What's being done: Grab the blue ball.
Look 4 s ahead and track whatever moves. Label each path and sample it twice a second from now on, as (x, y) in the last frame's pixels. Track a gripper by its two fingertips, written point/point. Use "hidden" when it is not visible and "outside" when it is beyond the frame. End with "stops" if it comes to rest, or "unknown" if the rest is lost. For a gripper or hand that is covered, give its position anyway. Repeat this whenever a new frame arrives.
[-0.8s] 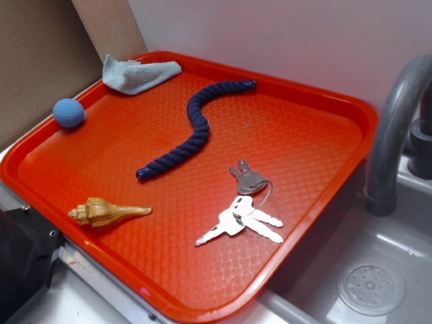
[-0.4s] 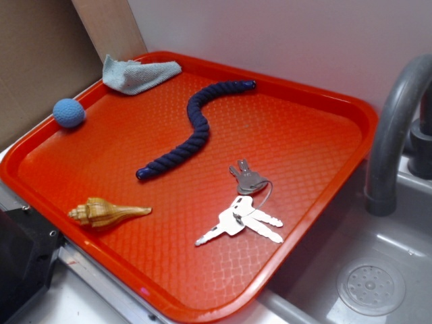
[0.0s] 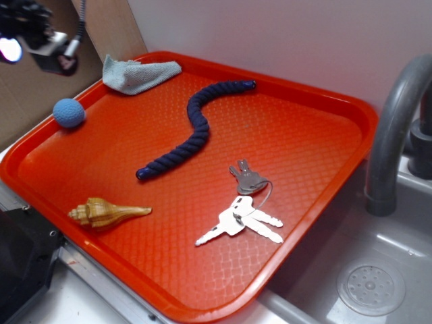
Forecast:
blue ball: (69, 113) (69, 113) (69, 113) (74, 110) (86, 107) (86, 103) (75, 85) (63, 68) (56, 58)
robot's right gripper: (14, 61)/(61, 68) (25, 111)/(73, 107) (32, 117)/(77, 115) (49, 118)/(92, 114) (70, 115)/(107, 110) (80, 115)/(107, 111) (71, 119)/(95, 118) (44, 86)/(68, 89) (55, 53)/(75, 63)

